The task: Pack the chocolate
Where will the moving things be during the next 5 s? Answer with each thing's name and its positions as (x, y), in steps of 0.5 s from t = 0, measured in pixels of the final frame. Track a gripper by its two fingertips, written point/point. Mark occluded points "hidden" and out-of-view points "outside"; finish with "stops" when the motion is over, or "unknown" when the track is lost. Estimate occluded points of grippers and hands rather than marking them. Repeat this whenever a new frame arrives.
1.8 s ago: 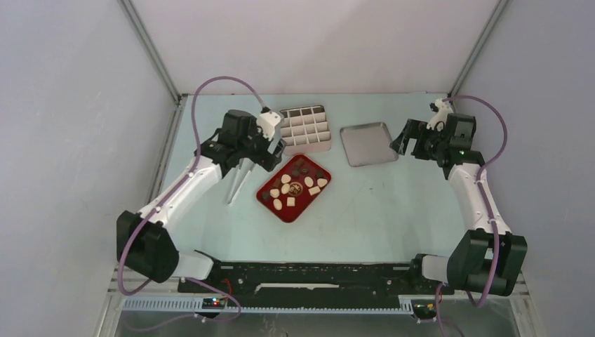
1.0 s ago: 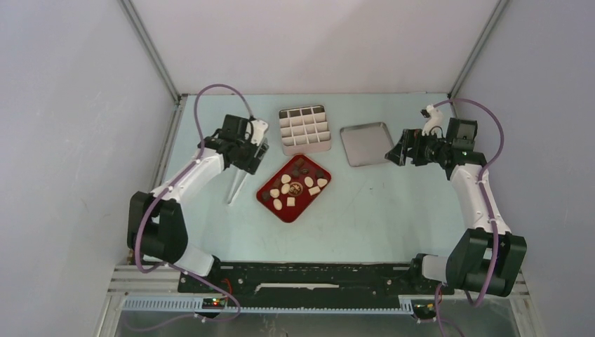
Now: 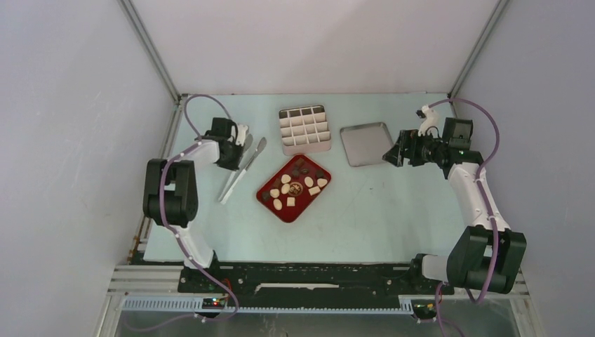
metal tongs with white handle: (241, 168) (267, 163) (284, 174) (284, 176) (293, 170) (298, 169) (300, 171) (302, 169) (303, 168) (293, 169) (274, 170)
robot's left gripper: (235, 169)/(235, 169) (267, 153)/(267, 153) (280, 168)/(280, 168) (283, 172)/(283, 172) (274, 146)/(286, 163) (291, 155)/(297, 168) (296, 154)/(300, 163) (300, 164)/(303, 173) (304, 176)/(306, 180) (301, 177)/(303, 181) (274, 180)/(278, 185)
robot's right gripper: (383, 157)/(401, 154) (345, 171)/(352, 149) (332, 184)/(333, 161) (322, 185)/(322, 177) (330, 174)/(330, 174) (332, 177)/(332, 177) (334, 177)/(334, 177) (336, 174)/(336, 174) (337, 174)/(337, 174) (342, 176)/(341, 169) (362, 170)/(368, 160)

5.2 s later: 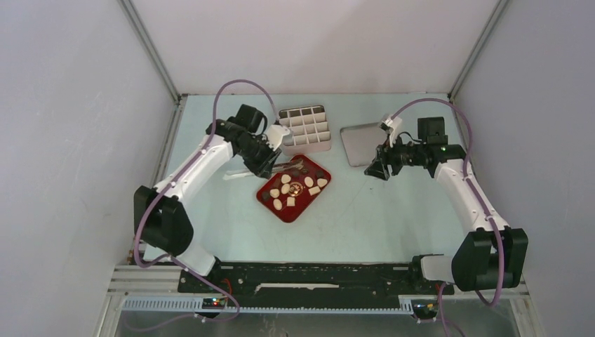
metal tongs with white handle: (265, 170) (269, 170) (279, 180) (279, 178) (278, 177) (277, 178) (272, 163) (263, 129) (262, 115) (262, 117) (263, 122)
oval white chocolate: (309, 182) (309, 182) (309, 182) (309, 182) (308, 182) (307, 180) (303, 159) (292, 117) (286, 101) (283, 105) (284, 112)
robot's left gripper: (266, 173)/(270, 177) (269, 174)/(274, 178) (276, 183)/(283, 188) (277, 180)/(285, 185) (275, 182)/(283, 187) (278, 184)/(281, 186) (278, 178)/(279, 179) (262, 126)/(265, 127) (263, 121)/(266, 122) (262, 124)/(267, 124) (261, 126)/(268, 127)

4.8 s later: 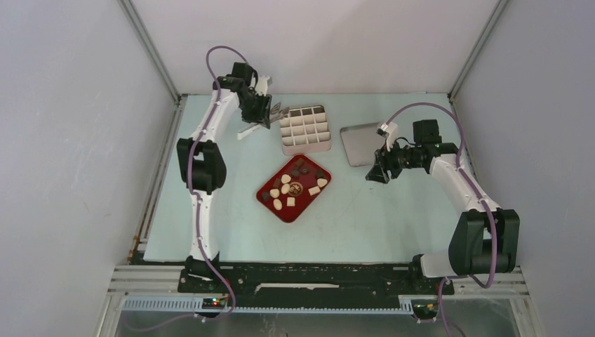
metal tongs with white handle: (264, 121) (259, 124) (258, 146) (259, 176) (255, 177) (257, 177) (258, 178) (260, 171) (264, 151) (267, 135) (271, 124)
heart-shaped white chocolate: (285, 179) (285, 179) (285, 179) (285, 179) (286, 179) (286, 178) (287, 177) (289, 169) (294, 145) (295, 126) (294, 112)
robot's left gripper: (260, 126)/(269, 127) (259, 121)/(265, 122) (261, 156)/(265, 157) (253, 182)/(259, 185) (253, 181)/(261, 185) (254, 178)/(262, 183) (256, 183)/(264, 187) (258, 182)/(264, 185) (262, 168)/(267, 172) (268, 120)/(275, 123) (273, 115)/(279, 117)

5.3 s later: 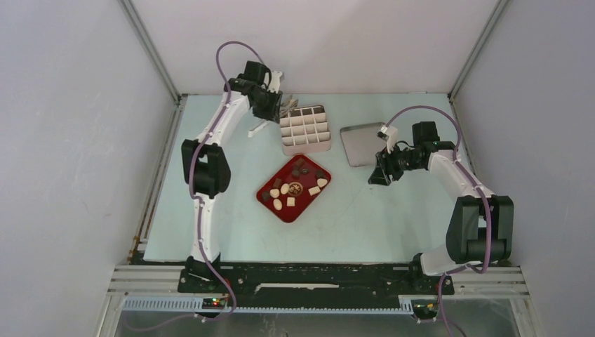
metal tongs with white handle: (274, 116) (276, 118) (276, 119) (277, 119) (277, 118) (271, 111) (270, 147) (281, 173) (285, 185) (283, 188) (280, 181)
rectangular white chocolate: (314, 191) (314, 191) (314, 191) (314, 191) (314, 191) (314, 191) (314, 191) (314, 191) (314, 191) (314, 189) (313, 179)
robot's left gripper: (272, 120)/(278, 121) (274, 121)/(280, 122) (273, 121)/(281, 123) (272, 121)/(281, 124) (273, 122)/(282, 124) (273, 112)/(276, 113) (271, 150)/(274, 152) (285, 181)/(290, 186) (282, 187)/(287, 193) (281, 189)/(287, 195) (279, 195)/(282, 199)

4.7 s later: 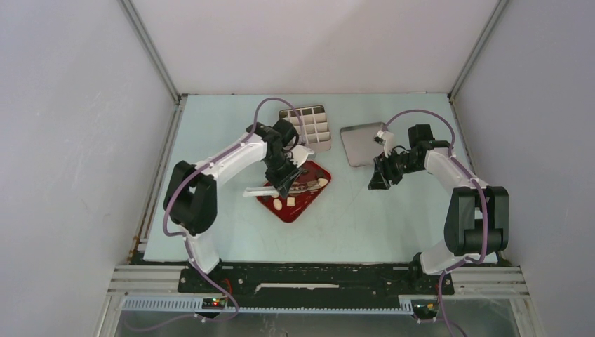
metal tongs with white handle: (283, 190) (278, 173) (280, 131) (284, 123) (286, 122) (287, 123) (287, 121) (287, 119) (288, 117) (287, 115) (283, 129)
rectangular white chocolate: (314, 187) (313, 171) (308, 117) (306, 107) stops
robot's left gripper: (282, 194)/(285, 197) (276, 184)/(280, 188) (279, 132)/(283, 136) (283, 123)/(287, 125) (286, 125)/(291, 128) (285, 125)/(292, 128) (285, 122)/(293, 125) (286, 121)/(291, 124) (286, 120)/(292, 122) (285, 113)/(292, 116) (281, 132)/(286, 135)

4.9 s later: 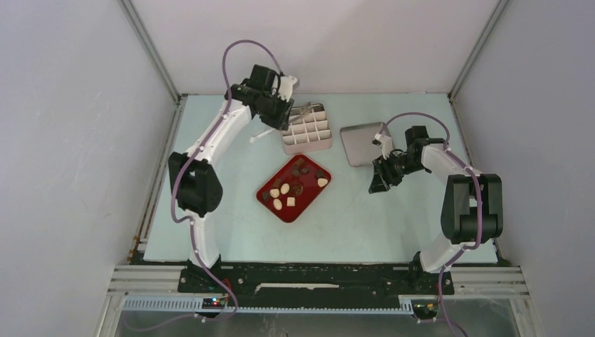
metal tongs with white handle: (283, 123) (288, 173) (290, 182) (291, 184) (289, 173) (288, 132) (295, 114) (298, 119) (299, 122) (299, 120) (290, 119)
heart-shaped white chocolate: (322, 182) (322, 182) (322, 182) (324, 181) (321, 166) (315, 118) (314, 95) (318, 100) (318, 103) (317, 107) hidden
robot's left gripper: (282, 126)/(287, 128) (285, 175)/(290, 181) (285, 184)/(292, 191) (290, 187)/(294, 192) (288, 181)/(292, 187) (281, 123)/(288, 127) (293, 117)/(299, 119) (297, 121)/(303, 123) (297, 122)/(304, 125) (298, 123)/(306, 126) (290, 105)/(298, 108)

